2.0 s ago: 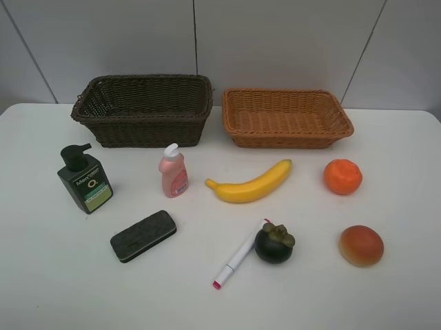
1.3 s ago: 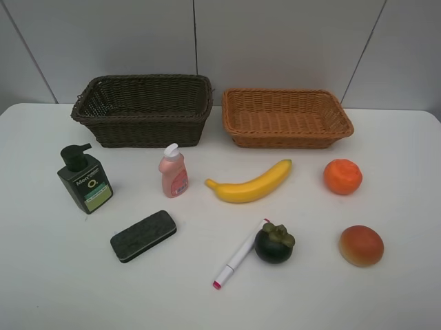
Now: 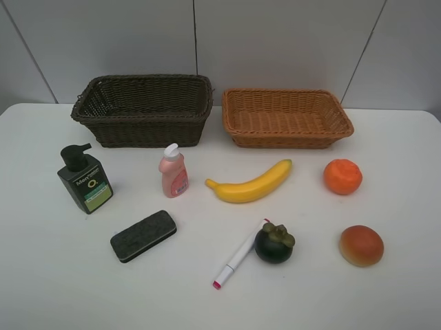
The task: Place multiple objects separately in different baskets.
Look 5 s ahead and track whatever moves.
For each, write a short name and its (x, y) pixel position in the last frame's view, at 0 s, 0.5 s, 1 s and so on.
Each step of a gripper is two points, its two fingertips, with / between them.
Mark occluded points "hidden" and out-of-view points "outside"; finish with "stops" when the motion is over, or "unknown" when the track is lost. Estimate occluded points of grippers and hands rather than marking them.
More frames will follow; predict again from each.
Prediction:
red-orange peach: (361, 245) (361, 245) (361, 245) (361, 245) (361, 245) (361, 245) (361, 245) (361, 245) (361, 247) (360, 247) (360, 189)
black robot gripper: outside outside outside outside outside (357, 240)/(406, 244) (343, 240)/(391, 243) (337, 256)/(385, 260) (335, 254)/(383, 257) (339, 255)/(381, 257) (340, 197)/(381, 199)

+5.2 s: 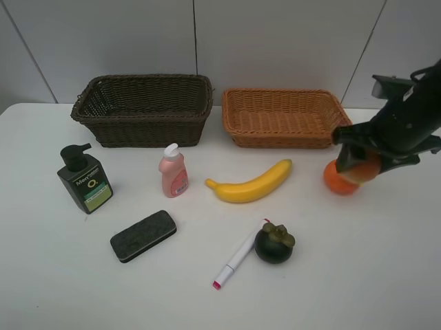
red-orange peach: (360, 164) (334, 100) (319, 110) (314, 117) (312, 122) stops
black robot gripper: (340, 171)/(380, 173) (318, 106)/(351, 108) (304, 114)/(334, 115) (300, 117)/(333, 118) (307, 121)/(344, 121) (322, 128)/(362, 126) (336, 134)/(380, 132) (328, 157)/(369, 155) (322, 175)/(361, 173) (321, 178)/(360, 177) (320, 181)/(359, 181)

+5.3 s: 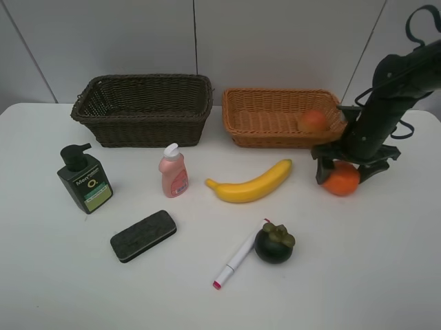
orange tangerine: (340, 178) (340, 179) (341, 176) (355, 93) (306, 100) (278, 110) (278, 118) (267, 117) stops
black robot gripper: (320, 183)/(359, 183) (320, 187)/(358, 186) (320, 184)/(359, 184) (330, 101)/(374, 103) (286, 107)/(323, 106) (260, 116)/(294, 113) (260, 123)/(294, 119) (260, 124)/(293, 120) (279, 87)/(318, 83) (281, 143)/(311, 135) (283, 200)/(304, 187)

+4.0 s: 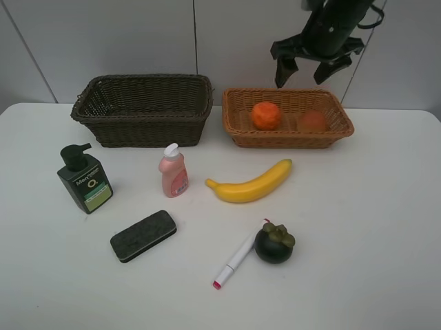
dark mangosteen: (274, 243) (274, 243) (274, 243) (274, 243) (274, 243) (274, 244) (273, 245) (272, 247) (272, 239) (291, 126) (301, 73)
black robot gripper: (279, 87)/(318, 83) (281, 143)/(311, 135) (283, 200)/(304, 187) (281, 246)/(295, 228) (276, 256)/(291, 237) (266, 267)/(284, 246) (265, 267)/(283, 246) (263, 268)/(282, 246) (262, 260)/(282, 238) (279, 138)/(300, 126) (287, 79)/(308, 73)

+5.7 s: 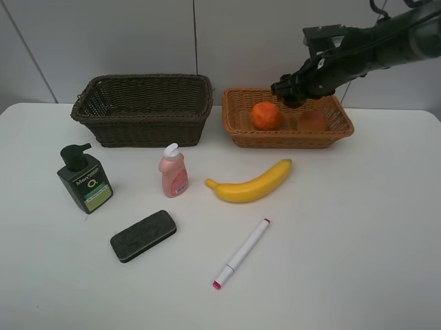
dark mangosteen: (293, 96) (292, 104) (290, 112) (289, 121) (289, 122) (289, 122) (289, 122) (289, 122) (289, 122) (289, 122) hidden
yellow banana: (252, 185) (252, 185) (252, 185) (252, 185) (252, 185) (252, 185) (252, 185) (253, 185) (258, 183) (261, 174) (281, 119)
black robot gripper: (279, 99)/(300, 96) (280, 105)/(300, 100) (280, 112)/(299, 104) (281, 118)/(298, 109) (267, 159)/(281, 143) (256, 198)/(266, 175) (249, 207)/(259, 183) (248, 212)/(256, 187) (251, 205)/(257, 185) (251, 194)/(259, 176) (274, 147)/(279, 131)

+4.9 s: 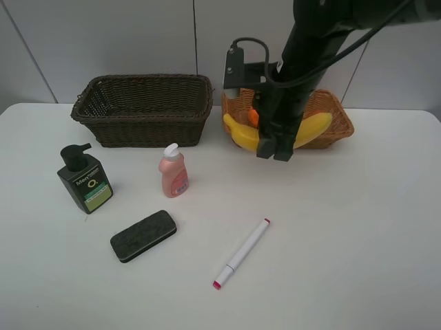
yellow banana: (278, 134) (290, 71) (300, 76) (296, 91) (293, 99) (286, 101) stops
black robot gripper: (269, 158)/(279, 142) (289, 113)/(280, 93) (287, 119)/(281, 98) (285, 129)/(278, 109) (283, 130)/(274, 112) (285, 130)/(270, 117) (285, 119)/(271, 107) (298, 99)/(277, 96) (332, 126)/(287, 123) (312, 158)/(262, 147) (284, 216)/(238, 195)

